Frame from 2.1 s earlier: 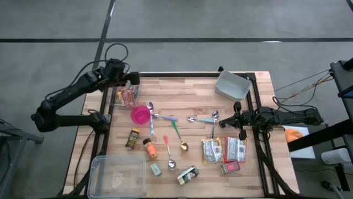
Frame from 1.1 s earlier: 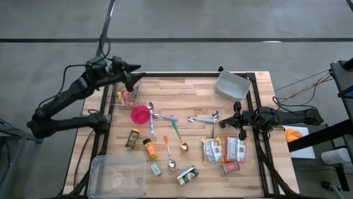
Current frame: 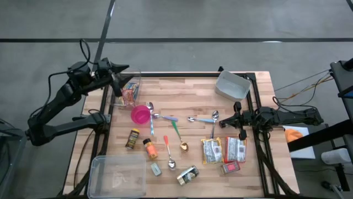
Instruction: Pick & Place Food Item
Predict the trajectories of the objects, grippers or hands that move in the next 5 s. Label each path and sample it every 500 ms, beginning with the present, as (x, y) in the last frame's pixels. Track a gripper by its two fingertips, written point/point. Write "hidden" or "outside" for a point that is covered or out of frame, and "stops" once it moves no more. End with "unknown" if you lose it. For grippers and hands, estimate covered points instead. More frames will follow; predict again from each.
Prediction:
yellow snack packet: (212, 150) (212, 150) (212, 150) (212, 150) (212, 150) (212, 150) (212, 150) (211, 147) (211, 139) (210, 131) (205, 117)
robot's left gripper: (130, 66)/(134, 75) (160, 82)/(160, 92) (187, 106)/(184, 117) (203, 128)/(198, 138) (205, 133)/(202, 143) (207, 136)/(204, 145) (207, 139)/(205, 148) (205, 141)/(203, 146) (205, 143)/(205, 143) (208, 135)/(208, 136) (204, 114)/(204, 114)

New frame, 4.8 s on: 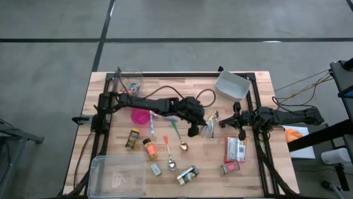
yellow snack packet: (209, 126) (199, 103) (171, 82) (138, 79) (129, 78) (126, 79) stops
robot's left gripper: (207, 123)/(207, 123) (196, 99)/(196, 99) (169, 77)/(169, 77) (136, 66)/(136, 66) (118, 63)/(118, 63) (122, 71)/(122, 71) (121, 72)/(125, 72) (118, 72)/(129, 72) (120, 73)/(131, 73) (129, 67)/(138, 67) (153, 66)/(155, 74)

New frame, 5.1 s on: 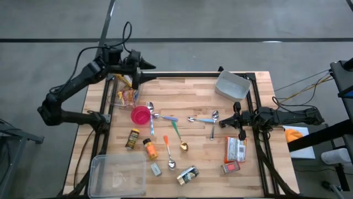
robot's right gripper: (222, 122)/(222, 122) (222, 122)/(222, 122) (222, 122)/(222, 122) (222, 122)/(222, 122) (222, 118)/(222, 118) (222, 117)/(222, 117) (248, 95)/(248, 95) (230, 105)/(230, 105) (229, 111)/(229, 111) (219, 114)/(219, 114) (218, 127)/(219, 127)

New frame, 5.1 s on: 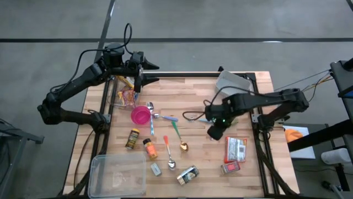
red snack packet: (235, 150) (235, 150) (235, 150) (235, 150) (235, 150) (235, 150) (235, 150) (235, 149) (231, 147) (218, 131) (202, 110)
robot's right gripper: (219, 130)/(219, 130) (227, 132)/(227, 131) (227, 137)/(231, 133) (226, 141)/(233, 133) (225, 144)/(233, 137) (226, 145)/(233, 139) (228, 144)/(232, 140) (230, 142)/(230, 142) (227, 142)/(228, 142) (219, 127)/(219, 127) (203, 104)/(203, 104)

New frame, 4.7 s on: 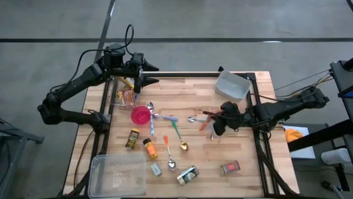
red snack packet: (211, 122) (196, 102) (179, 95) (173, 95) (166, 96) (163, 96) (157, 97) stops
robot's right gripper: (212, 116)/(212, 116) (196, 99)/(196, 98) (180, 91)/(180, 90) (169, 91)/(169, 91) (163, 93)/(163, 93) (161, 93)/(164, 91) (159, 93)/(165, 89) (163, 90)/(168, 84) (184, 96)/(188, 90) (206, 106)/(208, 96) (216, 111)/(218, 101)

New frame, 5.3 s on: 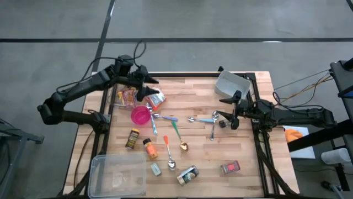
yellow snack packet: hidden (125, 79) (127, 81) hidden hidden hidden (130, 85) stops
robot's left gripper: (158, 83)/(159, 92) (149, 108)/(150, 115) (152, 107)/(151, 114) (155, 99)/(153, 107) (157, 88)/(154, 97) (156, 88)/(155, 94) (158, 86)/(160, 92) (166, 85)/(170, 91) (167, 85)/(170, 95) (168, 89)/(170, 98) (165, 91)/(168, 100)

